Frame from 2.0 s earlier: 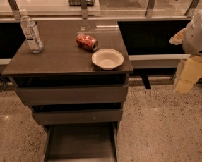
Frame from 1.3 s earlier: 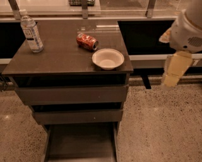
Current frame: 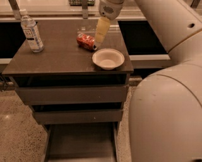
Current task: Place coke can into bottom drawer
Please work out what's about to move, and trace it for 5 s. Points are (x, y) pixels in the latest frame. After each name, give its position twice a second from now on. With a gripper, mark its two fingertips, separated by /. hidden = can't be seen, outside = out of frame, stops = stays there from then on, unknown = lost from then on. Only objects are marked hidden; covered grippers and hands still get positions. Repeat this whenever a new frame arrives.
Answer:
red coke can: (87, 42) (87, 42) (87, 42) (87, 42) (87, 42) (86, 41) (82, 38) (71, 34) (63, 39) (56, 43) (52, 38)
robot gripper: (97, 46)/(102, 17) (93, 44)/(99, 17) (89, 45)/(96, 21) (85, 48)/(93, 26) (81, 50)/(90, 31) (84, 49)/(89, 36) (80, 46)/(85, 34) (70, 42)/(76, 30) (64, 47)/(69, 35) (57, 52)/(63, 39) (54, 49)/(60, 35)

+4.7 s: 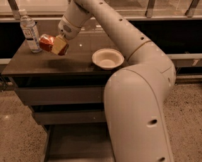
red coke can: (54, 45) (52, 34) (48, 50) (45, 70) (51, 88) (60, 107) (69, 116) (81, 127) (99, 141) (97, 141) (97, 140)
robot gripper: (55, 54)/(61, 41) (53, 46)/(59, 32) (51, 63)/(57, 47) (49, 82)/(54, 67) (54, 99)/(59, 84) (63, 117)/(66, 104) (72, 126)/(75, 113) (84, 137)/(87, 125) (101, 153)/(104, 140) (99, 152)/(102, 140) (99, 150)/(102, 139)

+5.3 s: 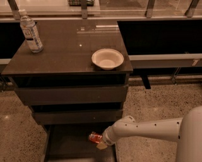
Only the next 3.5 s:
red coke can: (98, 139) (95, 144) (90, 147) (88, 148) (87, 149) (87, 152) (87, 155) (88, 155)
robot gripper: (99, 148)/(103, 137) (96, 153)/(99, 142) (92, 155)/(95, 145) (90, 156)/(92, 146) (89, 156)/(92, 146) (89, 159)/(92, 146) (89, 161)/(92, 146) (89, 161)/(93, 146)

